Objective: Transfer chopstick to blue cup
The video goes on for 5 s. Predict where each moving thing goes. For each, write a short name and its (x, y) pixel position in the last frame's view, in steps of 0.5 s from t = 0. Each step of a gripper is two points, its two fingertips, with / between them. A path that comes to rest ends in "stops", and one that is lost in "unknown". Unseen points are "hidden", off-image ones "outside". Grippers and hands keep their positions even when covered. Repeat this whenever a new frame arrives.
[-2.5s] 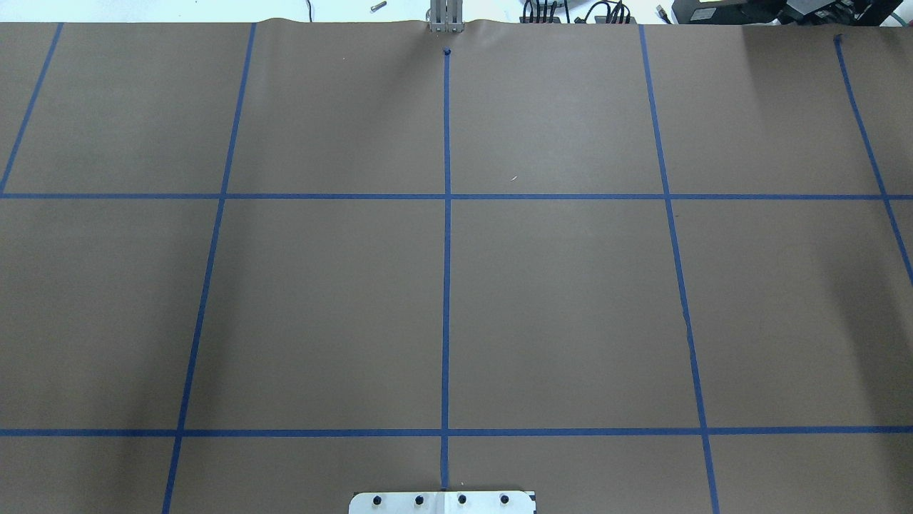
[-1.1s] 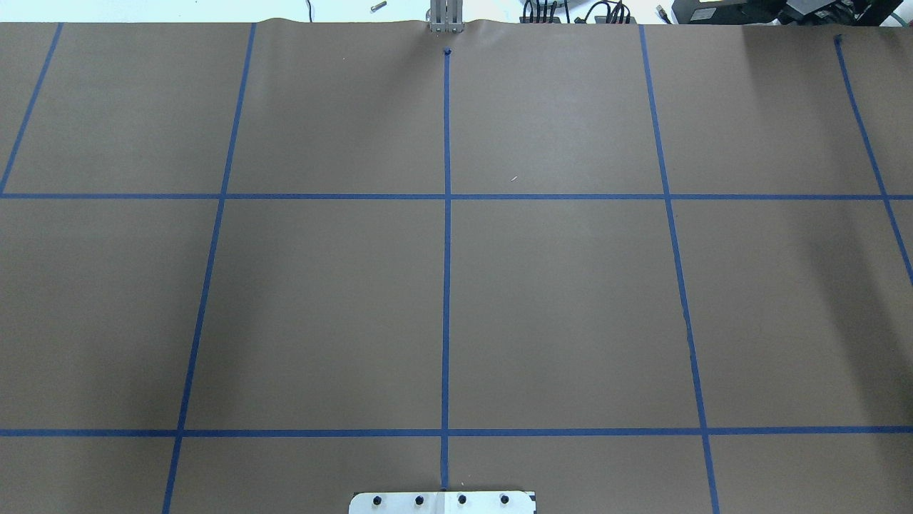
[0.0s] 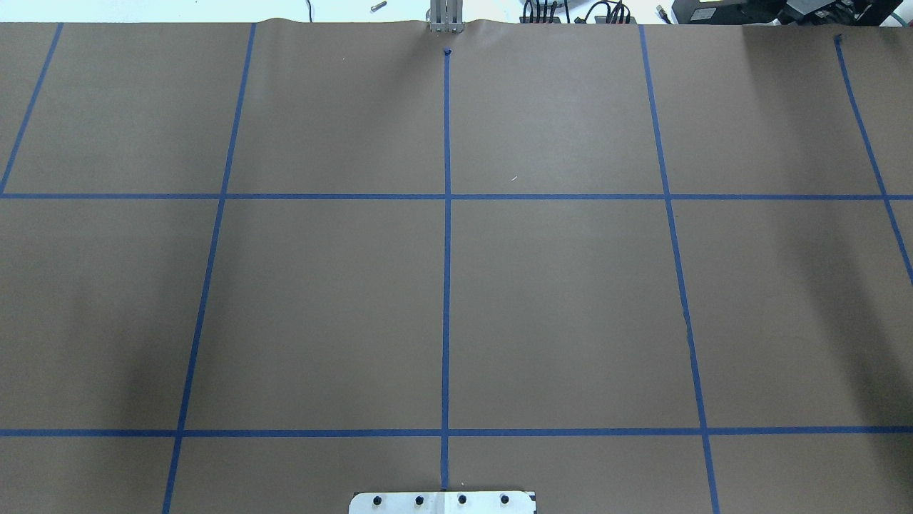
blue cup: hidden hidden hidden hidden hidden hidden (68, 131) (244, 182) (375, 230) (429, 256) (442, 265)
robot's left gripper: outside outside outside outside outside outside (51, 129)/(53, 130) (269, 175)/(271, 176) (397, 223)/(400, 224) (462, 252)/(465, 252) (464, 259)/(467, 259)

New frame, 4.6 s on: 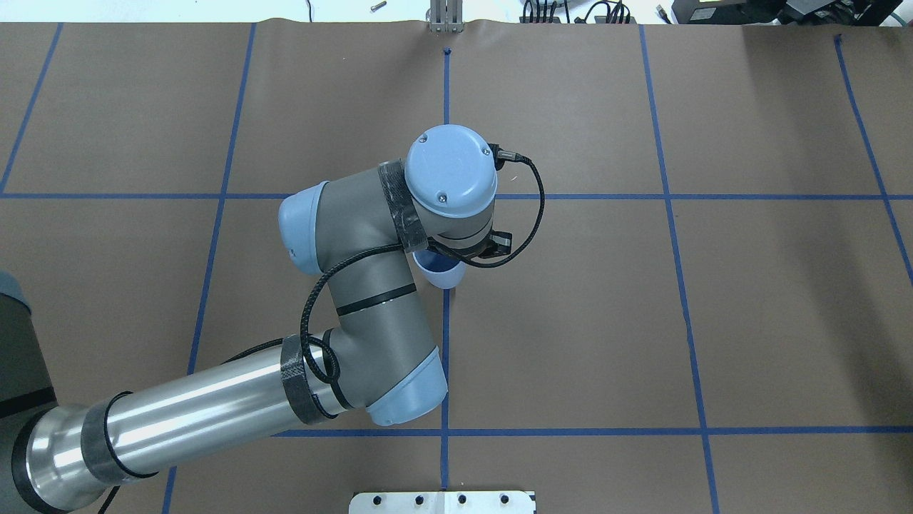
robot's left gripper: (464, 255)/(467, 255) (465, 261)/(467, 261) (467, 270)/(471, 271) (453, 260)/(502, 268) (415, 210)/(477, 225) (249, 108)/(306, 136) (68, 75)/(124, 104) outside/(2, 130) outside outside outside

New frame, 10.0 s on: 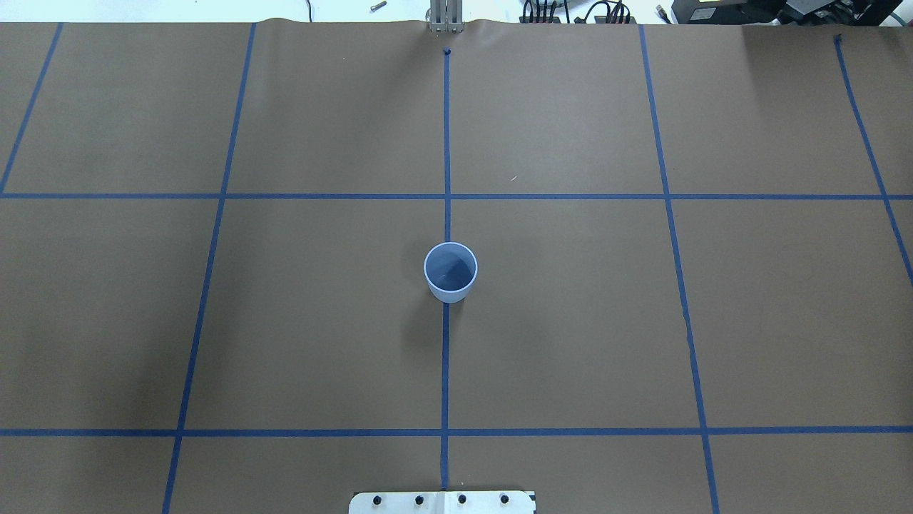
pink chopstick: hidden hidden hidden hidden (793, 124) (734, 136) (623, 157) (512, 179) (456, 190) (462, 191) (471, 201)
robot's right gripper: outside outside outside outside outside (722, 73)/(728, 74) (593, 106)/(600, 108) (488, 123)/(494, 126) (486, 140)/(491, 143) (482, 133)/(488, 136) (498, 150)/(504, 153)

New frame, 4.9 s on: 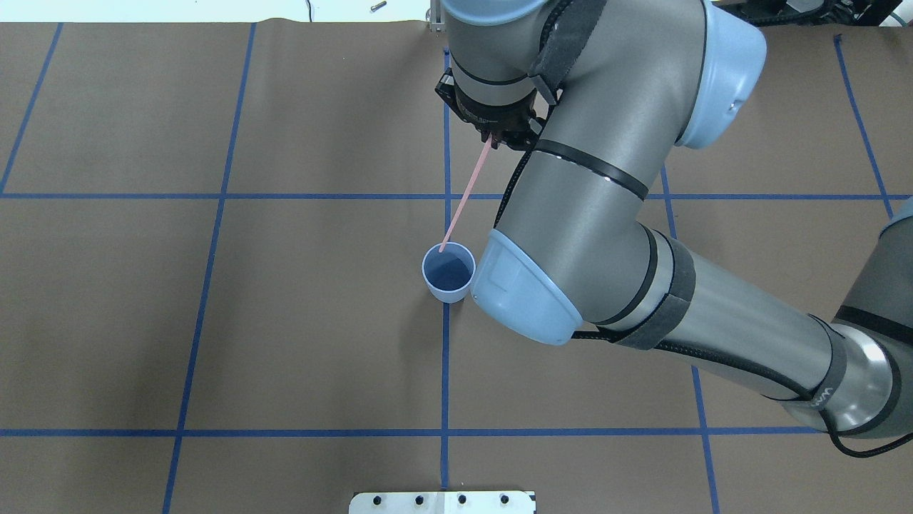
pink chopstick: (466, 191) (480, 226) (472, 240) stops
robot's right gripper: (492, 139)/(498, 143) (501, 178)/(507, 181) (489, 200)/(495, 203) (486, 208)/(493, 211) (470, 183)/(511, 202) (519, 115)/(585, 135) (670, 93)/(736, 91) (813, 133)/(873, 123) outside outside outside

